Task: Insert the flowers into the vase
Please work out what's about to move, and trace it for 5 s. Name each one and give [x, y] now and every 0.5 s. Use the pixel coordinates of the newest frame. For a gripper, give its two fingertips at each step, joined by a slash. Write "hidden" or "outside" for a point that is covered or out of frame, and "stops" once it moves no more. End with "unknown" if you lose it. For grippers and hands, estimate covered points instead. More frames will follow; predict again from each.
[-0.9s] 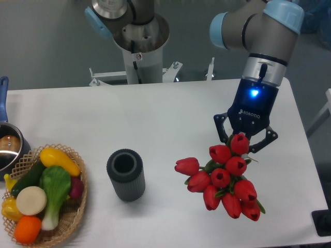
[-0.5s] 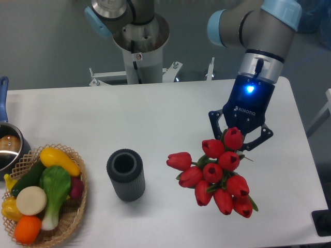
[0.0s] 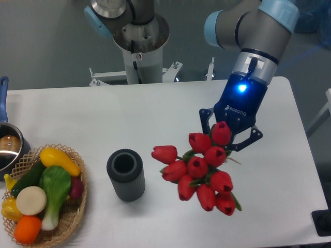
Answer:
red tulip bouquet: [202, 167] [168, 153] [137, 133] [114, 109] [105, 103] [102, 108] [105, 120] [110, 129] [114, 138] [116, 145] [116, 149]
gripper: [218, 166]/[212, 163] [187, 164]/[181, 160] [150, 156]/[146, 152] [125, 136]/[121, 132] [113, 126]/[109, 122] [113, 133]/[109, 129] [115, 142]/[111, 138] [116, 149]/[113, 144] [119, 155]/[116, 150] [121, 159]/[117, 154] [122, 164]/[119, 159]

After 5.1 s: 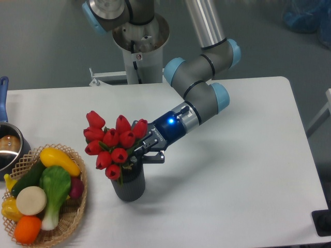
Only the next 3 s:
gripper: [122, 164]/[119, 158] [121, 162]/[117, 157] [121, 165]/[116, 158] [127, 170]/[116, 153] [141, 166]/[121, 141] [176, 160]/[155, 140] [234, 131]/[205, 120]

